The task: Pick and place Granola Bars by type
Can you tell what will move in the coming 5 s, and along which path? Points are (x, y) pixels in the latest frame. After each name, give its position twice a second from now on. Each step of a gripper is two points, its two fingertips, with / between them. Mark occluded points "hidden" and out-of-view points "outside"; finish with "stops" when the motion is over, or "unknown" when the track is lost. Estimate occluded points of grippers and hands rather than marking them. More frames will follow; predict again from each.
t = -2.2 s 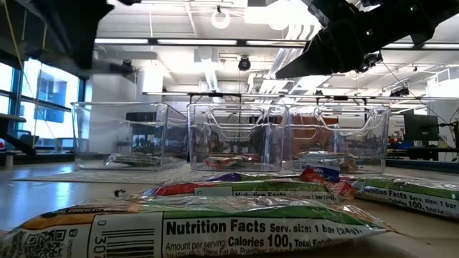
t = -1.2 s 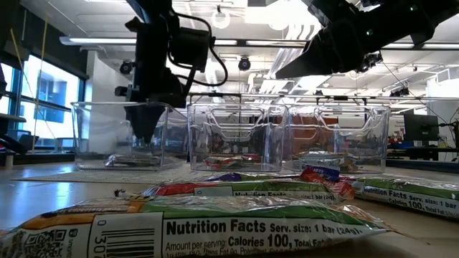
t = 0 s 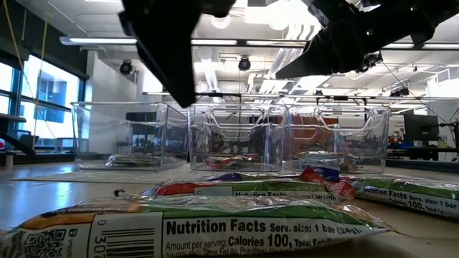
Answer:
blue and green granola bar: (268, 178) (268, 178) (271, 179) (265, 179) (210, 128) (151, 70) (139, 105) (133, 143) (131, 158) stops
red and green granola bar: (245, 193) (245, 193) (250, 194) (264, 196) stops
robot's left gripper: (191, 103)/(195, 99) (238, 148)/(250, 143) (246, 185)/(261, 184) (244, 196)/(255, 199) (195, 132)/(197, 134) (148, 49)/(150, 51) (139, 123)/(144, 126) (139, 149)/(145, 151) (175, 84)/(182, 81) (190, 3)/outside outside

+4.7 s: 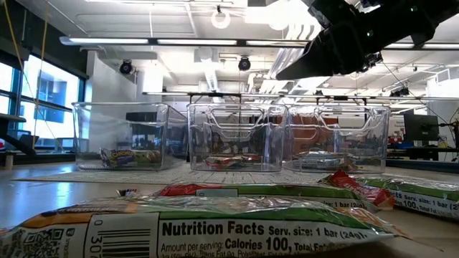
green and white granola bar: (410, 195) (410, 195) (410, 195) (410, 195) (410, 195) (410, 195) (410, 195) (415, 197) (425, 202) stops
robot's left gripper: outside (164, 8)/outside stops
robot's right gripper: (278, 77)/(278, 77) (280, 72)/(277, 75) (317, 36)/(303, 54) (275, 38)/(272, 50) (321, 12)/(306, 32) (379, 127)/(364, 136) (342, 173)/(334, 177) (364, 175)/(351, 179) (435, 180)/(397, 180) outside/(427, 119) outside/(412, 125)

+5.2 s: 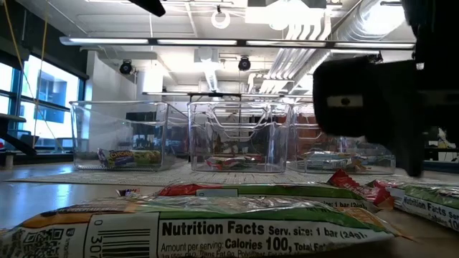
green and white granola bar: (427, 204) (437, 202) (353, 96) (244, 107) (231, 151) (234, 160) stops
red and green granola bar: (264, 196) (262, 196) (256, 195) (255, 195) (255, 195) (255, 195) (246, 194) (234, 193) (222, 192) (231, 100) (238, 102)
robot's right gripper: outside/(423, 167) outside (438, 189)/(386, 182) (215, 62)/(215, 61) (222, 100)/(223, 99) outside/(216, 6) (234, 85)/(216, 96) (236, 219)/(228, 202) (237, 217)/(232, 205) (219, 42)/(223, 37) (235, 114)/(239, 112)

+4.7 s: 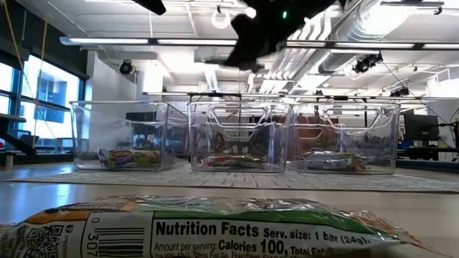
red and green granola bar: (234, 64) (240, 128) (235, 156) stops
orange and green granola bar: (195, 232) (195, 232) (195, 232) (195, 232) (195, 232) (195, 232) (195, 232) (185, 222) (186, 208) (238, 201) (289, 195)
robot's right gripper: (227, 60)/(232, 58) (236, 126)/(239, 124) (236, 127)/(239, 125) (230, 32)/(228, 39) (337, 43)/(299, 66) (373, 194)/(323, 183) (416, 254)/(344, 223) (334, 228)/(332, 227) (316, 141)/(316, 141) (318, 77)/(318, 77) (317, 26)/(316, 26)

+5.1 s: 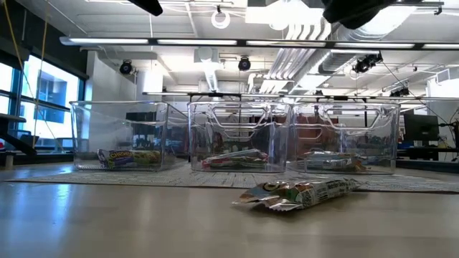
orange and green granola bar: (300, 193) (294, 191) (288, 188) (287, 185) (288, 185) (289, 185) (300, 179) (301, 175) (316, 70) (322, 110) (328, 150)
robot's right gripper: (327, 19)/(327, 19) (316, 132)/(289, 131) (298, 185)/(270, 174) (260, 167)/(243, 156) (261, 172)/(250, 163) (264, 164)/(251, 160) (261, 198)/(251, 186) (265, 186)/(260, 183) (287, 56)/(286, 55) (305, 110)/(307, 109) (307, 138)/(309, 137)

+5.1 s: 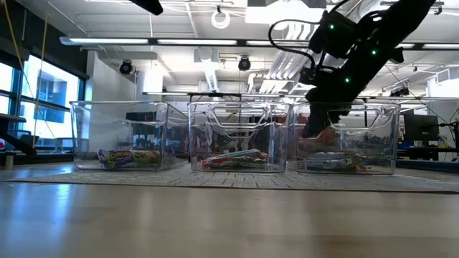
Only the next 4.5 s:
orange and green granola bar: hidden hidden hidden hidden hidden hidden hidden (242, 117) (323, 67) (313, 115)
robot's left gripper: (161, 8)/outside (132, 11)/outside (6, 89)/outside outside outside outside (160, 131)/(160, 131) (279, 61)/(279, 61) (336, 19)/(336, 19) (312, 80)/(312, 80)
robot's right gripper: (304, 136)/(307, 135) (258, 66)/(260, 70) (251, 19)/(250, 27) (253, 25)/(253, 33) (254, 26)/(253, 33) (254, 26)/(253, 34) (279, 24)/(274, 36) (367, 44)/(361, 52) outside outside

